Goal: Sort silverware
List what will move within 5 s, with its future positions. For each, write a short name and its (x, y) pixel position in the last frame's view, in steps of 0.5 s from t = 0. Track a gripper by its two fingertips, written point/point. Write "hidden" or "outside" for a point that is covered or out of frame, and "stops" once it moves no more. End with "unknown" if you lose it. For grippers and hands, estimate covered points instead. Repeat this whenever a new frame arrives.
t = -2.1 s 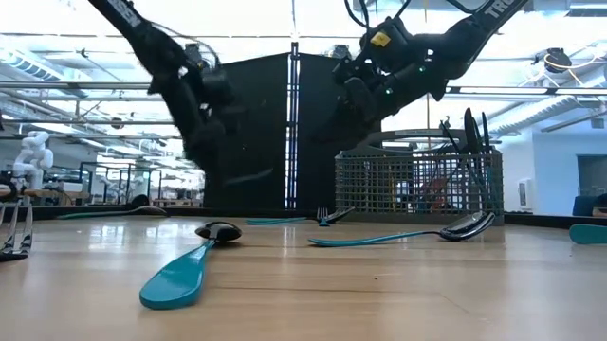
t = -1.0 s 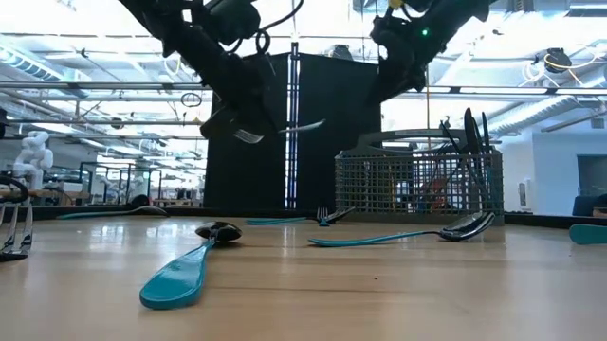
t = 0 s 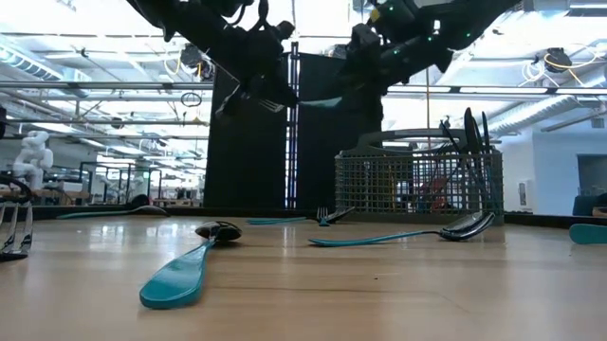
teal-handled fork: (300, 103) (300, 102) (302, 101) (317, 111) (324, 116) (338, 112) (384, 93) (411, 96) (418, 114) (421, 131) (424, 147)
robot's left gripper: (297, 104)/(297, 104) (297, 104)/(297, 104) (299, 102)/(299, 102) (310, 108)/(310, 108) (312, 105)/(311, 107) (306, 80)/(302, 95) (261, 67)/(259, 69) (258, 59)/(254, 60) stops
robot's right gripper: (319, 94)/(323, 111) (308, 95)/(314, 113) (301, 100)/(307, 118) (304, 110)/(304, 110) (307, 114)/(307, 114) (322, 105)/(322, 105) (384, 72)/(384, 72) (412, 92)/(412, 92) (412, 113)/(412, 113) (411, 117)/(411, 117) (414, 120)/(419, 119)

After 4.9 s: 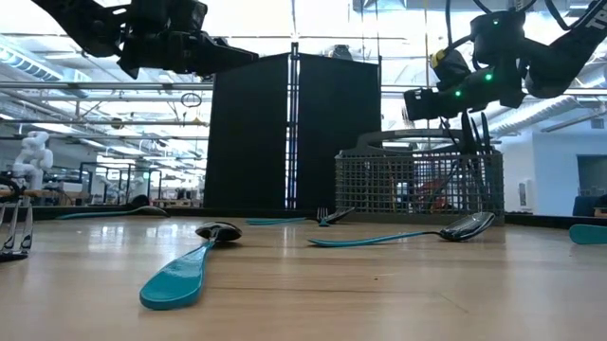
teal-handled fork: (424, 145) (424, 157) (425, 169) stops
robot's left gripper: (257, 57)/(251, 57) (257, 59)/(251, 60) (254, 80)/(250, 80) (249, 124)/(246, 123) (254, 124)/(251, 121) (268, 87)/(258, 80) (276, 90)/(270, 81) (276, 97)/(271, 86) (258, 144)/(259, 139) (284, 186)/(288, 185) (311, 196)/(317, 190)
robot's right gripper: (413, 119)/(417, 119) (404, 82)/(412, 82) (352, 51)/(356, 53) (318, 76)/(322, 79) (307, 61)/(312, 65) (301, 66)/(305, 71) (302, 78)/(306, 82) (307, 94)/(310, 96) (310, 102)/(313, 103) (311, 104)/(314, 105) (324, 114)/(326, 113)

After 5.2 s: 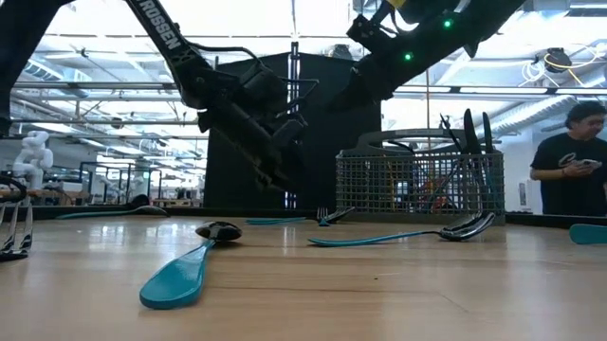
robot's left gripper: (313, 196)/(319, 191) (310, 197)/(315, 194) (295, 199)/(297, 198) (286, 200)/(288, 200) (307, 204)/(311, 202) (314, 201)/(323, 200) (310, 208)/(318, 208) (303, 193)/(309, 192) (266, 127)/(272, 122) (268, 101)/(270, 96) (267, 99)/(269, 94)
robot's right gripper: (326, 113)/(328, 111) (358, 88)/(361, 88) (355, 99)/(359, 98) (351, 95)/(355, 95) (351, 94)/(354, 94) (351, 95)/(355, 95) (351, 95)/(355, 95) (357, 104)/(360, 103) (355, 102)/(359, 102) (350, 122)/(357, 127) (319, 143)/(327, 146)

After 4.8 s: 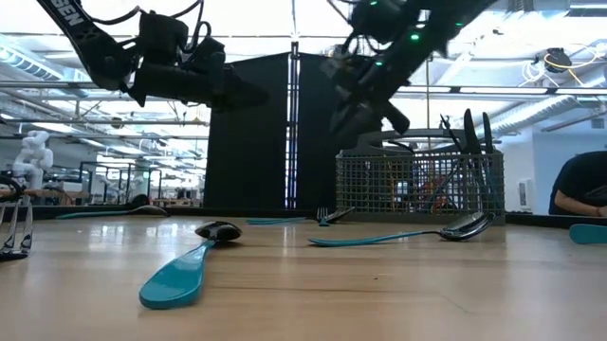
teal-handled fork: (323, 218) (323, 218) (323, 218) (323, 218) (322, 218) (321, 187) (320, 157) (340, 110) (400, 105) (420, 127) (423, 139)
robot's right gripper: (329, 134)/(336, 139) (307, 161)/(314, 163) (315, 207)/(324, 209) (318, 218)/(327, 219) (322, 234)/(328, 234) (329, 222)/(330, 222) (310, 185)/(310, 185) (338, 111)/(338, 111) (399, 108)/(399, 108) (421, 128)/(421, 128) (427, 134)/(427, 134)

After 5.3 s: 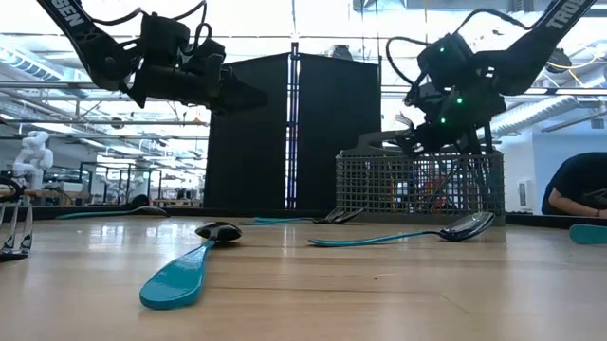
teal-handled fork: (425, 147) (432, 168) (433, 174) stops
teal-handled fork: (11, 237) (11, 237) (11, 237) (11, 237) (11, 237) (11, 237) (11, 237) (11, 237) (11, 237) (10, 238) (50, 193)
robot's left gripper: (268, 101)/(269, 96) (268, 102)/(269, 97) (268, 101)/(269, 96) (272, 93)/(270, 87) (280, 142)/(279, 134) (210, 120)/(197, 106) (165, 85)/(119, 75) (56, 143)/outside (19, 257)/outside outside (30, 204)/(29, 204)
robot's right gripper: (425, 147)/(426, 147) (412, 132)/(420, 128) (358, 80)/(365, 79) (345, 114)/(351, 119) (343, 147)/(348, 151) (329, 136)/(328, 139) (308, 74)/(308, 85) (314, 7)/(315, 28) outside outside outside/(256, 24)

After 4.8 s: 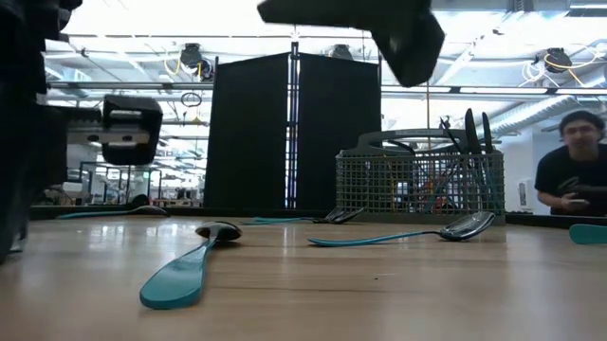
teal-handled fork: (9, 239) (111, 124) (167, 104) (189, 116) (219, 113) (236, 103) (252, 92) (265, 89) (289, 96) (317, 79) (384, 83)
robot's left gripper: outside (100, 134)/(99, 134) (150, 101)/(150, 101) (168, 102)/(168, 102) (196, 97)/(196, 97) (211, 73)/(211, 73) (237, 75)/(237, 75) (242, 79)/(240, 81) (245, 73)/(236, 87) (209, 22)/(192, 33) outside
robot's right gripper: outside/(262, 15) (256, 18)/(268, 41) (254, 2)/(267, 29) (262, 15)/(273, 39) (260, 61)/(281, 99) (226, 50)/(248, 93) (231, 63)/(251, 100) (242, 87)/(244, 90) (249, 98)/(249, 98) (306, 82)/(306, 82) (402, 96)/(402, 96)

